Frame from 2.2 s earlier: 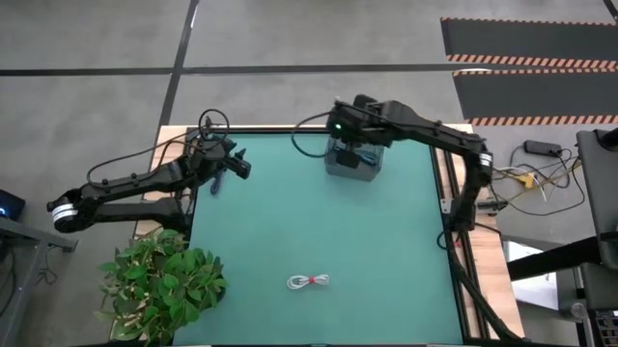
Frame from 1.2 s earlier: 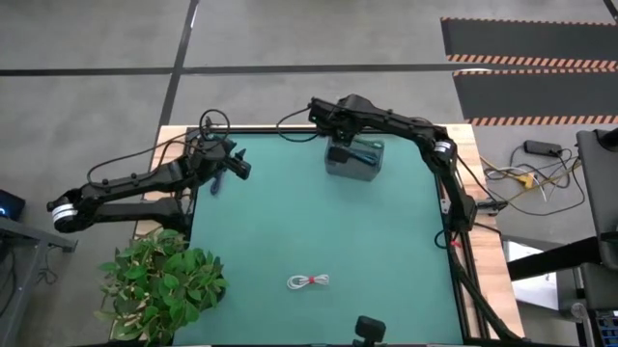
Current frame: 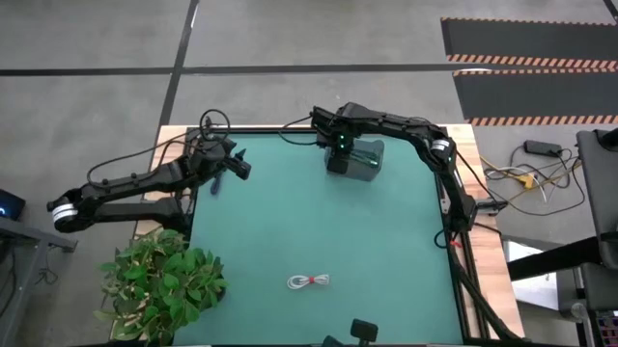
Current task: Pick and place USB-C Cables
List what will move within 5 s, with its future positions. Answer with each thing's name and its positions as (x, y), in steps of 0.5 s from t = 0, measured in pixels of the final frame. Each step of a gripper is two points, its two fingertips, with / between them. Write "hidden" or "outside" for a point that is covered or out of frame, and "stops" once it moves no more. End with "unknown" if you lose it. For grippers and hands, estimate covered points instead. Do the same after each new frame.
robot's left gripper: (237, 144)/(244, 149) (237, 143)/(245, 148) (237, 143)/(245, 148) (237, 143)/(245, 148) (237, 143)/(245, 147) (245, 152)/(252, 155) (225, 181)/(233, 182) (218, 165)/(226, 168) (217, 171)/(225, 175) (218, 171)/(224, 173) (224, 172)/(225, 173)
robot's right gripper: (339, 156)/(339, 155) (339, 158)/(339, 157) (337, 159)/(337, 159) (336, 163)/(337, 159) (341, 158)/(343, 152) (331, 149)/(333, 143) (341, 153)/(343, 148) stops

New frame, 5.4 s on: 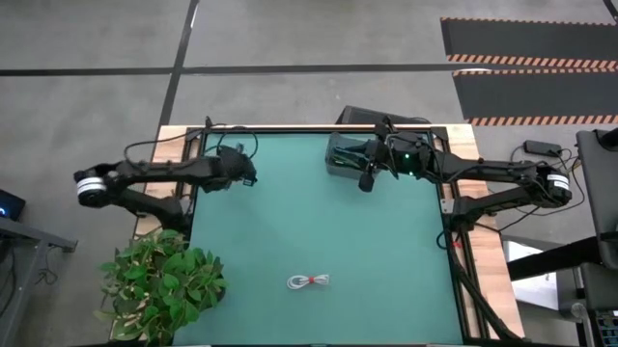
dark blue coiled cable: hidden hidden (295, 162) (296, 163) (305, 168) (312, 168) (316, 172) (316, 173) (319, 173) (336, 164) (351, 156)
robot's left gripper: (235, 166)/(236, 166) (276, 159)/(277, 160) (294, 166)/(295, 167) (296, 162)/(297, 163) (304, 167)/(304, 167) (313, 167)/(313, 168) (318, 171)/(318, 172) (317, 171)/(317, 172) (312, 175)/(315, 186) (300, 176)/(304, 188) (296, 170)/(300, 183)
robot's right gripper: (343, 153)/(344, 150) (334, 166)/(334, 162) (319, 166)/(319, 161) (318, 164)/(318, 155) (317, 165)/(317, 153) (313, 170)/(312, 159) (313, 170)/(312, 160) (312, 169)/(312, 168) (314, 169)/(314, 168) (340, 123)/(341, 123) (357, 150)/(357, 149)

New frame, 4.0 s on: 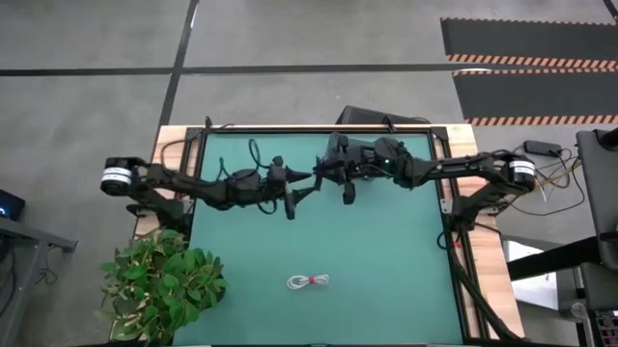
dark blue coiled cable: (319, 173) (336, 164) (351, 156) (359, 154) (360, 151) (357, 153) (355, 156) stops
robot's left gripper: (312, 175)/(315, 186) (300, 176)/(304, 188) (296, 170)/(300, 183) (285, 154)/(292, 167) stops
robot's right gripper: (314, 169)/(314, 168) (340, 123)/(341, 123) (357, 150)/(357, 149) (350, 149)/(350, 148) (349, 150)/(350, 149) (346, 154)/(346, 154) stops

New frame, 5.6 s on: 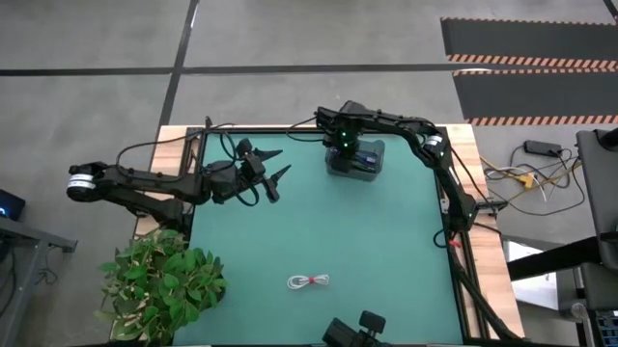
robot's left gripper: (282, 151)/(289, 164) (282, 151)/(289, 164) (282, 151)/(289, 164) (282, 151)/(289, 164) (282, 151)/(289, 164) (287, 171)/(293, 183) (294, 221)/(297, 232) (291, 261)/(292, 273) (316, 263)/(315, 277) stops
robot's right gripper: (347, 158)/(348, 158) (347, 161)/(347, 160) (347, 161)/(347, 160) (346, 162)/(348, 158) (348, 157)/(350, 151) (350, 148)/(352, 143) (351, 181)/(352, 175) (358, 193)/(359, 188) stops

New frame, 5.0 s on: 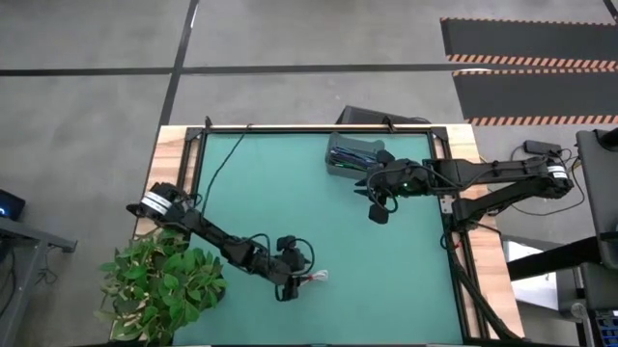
white coiled cable with red tie: (308, 279) (307, 277) (307, 276) (305, 273) (305, 256) (310, 221) (307, 211) (306, 205) (306, 204) (308, 207) (323, 195)
robot's left gripper: (311, 265)/(312, 279) (312, 267)/(313, 281) (309, 269)/(310, 283) (306, 272)/(307, 282) (307, 260)/(307, 262) (311, 217)/(311, 219) (309, 211)/(309, 212) (308, 203)/(309, 204) (308, 201)/(309, 203) (308, 203)/(309, 209) (300, 195)/(304, 212)
robot's right gripper: (354, 191)/(355, 186) (354, 191)/(355, 187) (354, 191)/(355, 187) (354, 191)/(355, 187) (350, 193)/(350, 189) (339, 202)/(339, 195) (328, 208)/(327, 194) (317, 211)/(315, 197) (306, 207)/(305, 202) stops

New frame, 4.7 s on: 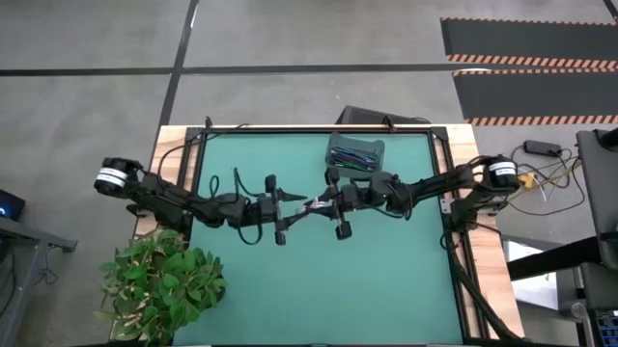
white coiled cable with red tie: (313, 204) (329, 188) hidden (355, 153) (351, 156) (352, 154) (353, 151) stops
robot's left gripper: (307, 198)/(309, 210) (296, 194)/(300, 210) (290, 185)/(296, 200) (286, 190)/(290, 206) (278, 190)/(281, 206) (277, 190)/(280, 206) (277, 190)/(280, 206) (277, 190)/(280, 206) (271, 194)/(273, 209) (251, 198)/(251, 202) (245, 207)/(245, 207)
robot's right gripper: (306, 207)/(306, 205) (311, 194)/(311, 192) (326, 157)/(327, 155) (334, 148)/(334, 146) (343, 157)/(344, 155) (352, 144)/(352, 142) (348, 149)/(349, 147) (351, 153)/(353, 149) (346, 147)/(349, 141) (320, 163)/(321, 158) (346, 183)/(346, 181)

